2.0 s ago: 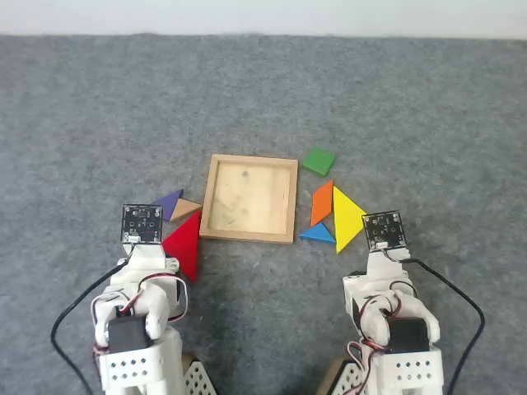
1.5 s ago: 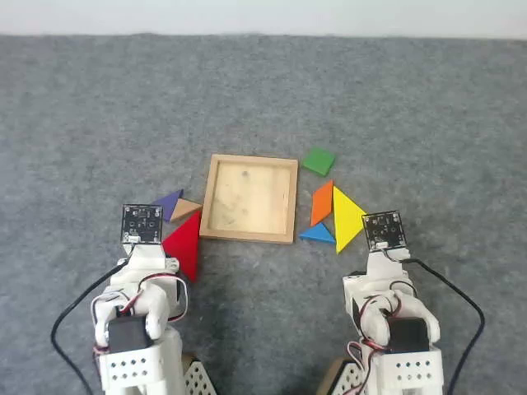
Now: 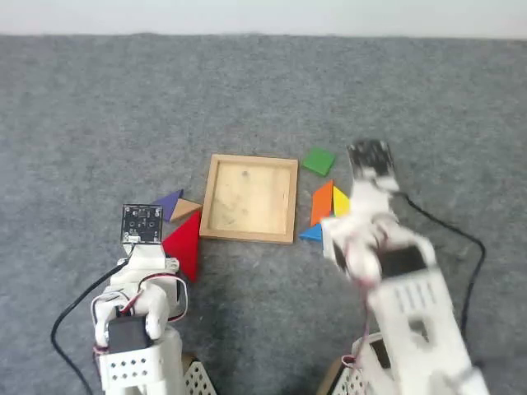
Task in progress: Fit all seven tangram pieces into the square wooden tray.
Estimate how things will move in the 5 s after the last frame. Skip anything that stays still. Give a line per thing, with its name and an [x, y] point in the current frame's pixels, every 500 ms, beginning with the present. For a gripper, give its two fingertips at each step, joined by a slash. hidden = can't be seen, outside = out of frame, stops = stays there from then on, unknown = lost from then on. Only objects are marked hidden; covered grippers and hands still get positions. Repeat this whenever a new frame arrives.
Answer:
right gripper: [354, 207]/[362, 206] [345, 207]/[360, 204] [336, 206]/[357, 202] [330, 202]/[360, 197] [329, 199]/[361, 192] [329, 199]/[361, 193] stops

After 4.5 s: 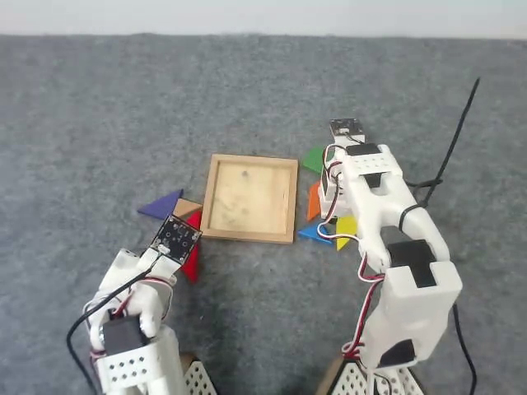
large yellow triangle: [347, 216] [347, 216] [346, 212] [346, 208] [347, 207] stops
right gripper: [331, 199]/[361, 197] [332, 199]/[361, 197] [333, 195]/[361, 191] [333, 190]/[361, 185] [332, 195]/[361, 183] [334, 204]/[362, 187] [334, 207]/[363, 189] [334, 207]/[364, 190] [339, 204]/[369, 189] [335, 210]/[368, 195] [334, 215]/[367, 198]

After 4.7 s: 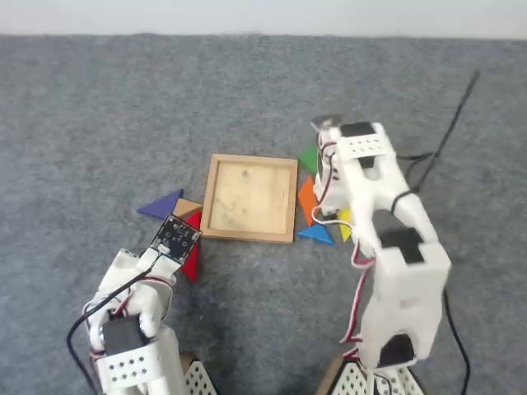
large yellow triangle: [348, 207] [351, 204] [352, 200] [352, 198] [352, 198] [352, 198] [356, 199] [357, 200] [357, 201] [357, 201] [359, 207]
right gripper: [330, 216]/[365, 200] [336, 215]/[368, 197] [339, 212]/[368, 193] [338, 210]/[365, 188] [338, 209]/[364, 186] [338, 209]/[364, 186] [343, 204]/[369, 184] [343, 203]/[370, 186] [343, 203]/[370, 186] [343, 204]/[370, 187] [345, 207]/[374, 193]

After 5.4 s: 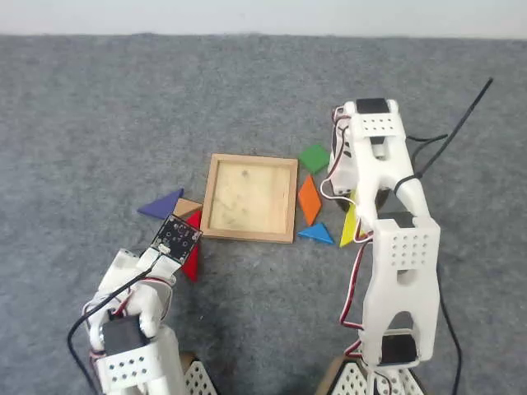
right gripper: [346, 211]/[379, 206] [345, 211]/[387, 209] [339, 218]/[381, 214] [337, 220]/[378, 216] [338, 211]/[377, 208] [338, 217]/[376, 215] [335, 218]/[373, 217] [337, 214]/[372, 213] [336, 201]/[369, 203] [332, 215]/[370, 215] [331, 221]/[371, 217]

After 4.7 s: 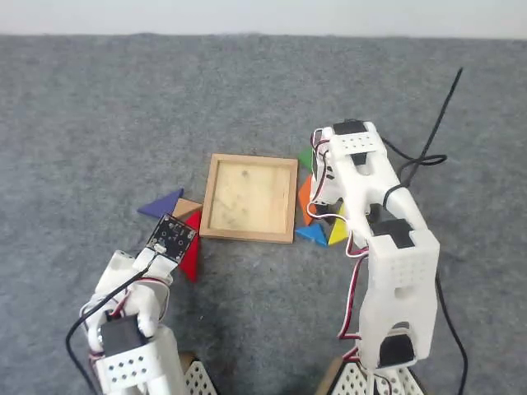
large yellow triangle: [355, 219] [351, 213] [348, 208] [347, 205] [348, 205] [350, 205] [349, 206] [348, 208] stops
right gripper: [330, 223]/[371, 222] [331, 219]/[371, 214] [332, 215]/[372, 206] [332, 214]/[372, 202] [333, 213]/[370, 201] [335, 210]/[368, 196] [334, 212]/[367, 198] [332, 213]/[367, 199] [332, 215]/[369, 203] [333, 218]/[373, 208] [336, 218]/[374, 210]

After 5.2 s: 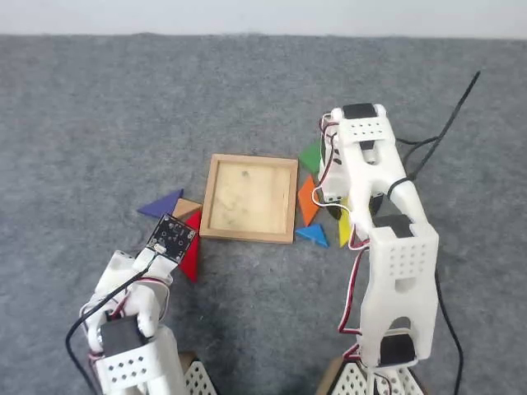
left gripper: [150, 253]/[156, 257] [150, 253]/[156, 257] [150, 253]/[156, 257] [150, 253]/[156, 257] [150, 253]/[156, 257] [150, 253]/[156, 257] [150, 253]/[156, 257] [150, 253]/[156, 257] [145, 252]/[151, 255] [133, 242]/[140, 243] [161, 215]/[168, 217]
right gripper: [338, 218]/[374, 211] [333, 210]/[372, 202] [331, 221]/[378, 205] [332, 226]/[382, 208] [334, 227]/[385, 212] [334, 227]/[377, 216] [335, 228]/[375, 217] [343, 222]/[375, 208] [356, 208]/[381, 198] [371, 206]/[392, 204] [371, 209]/[391, 208]

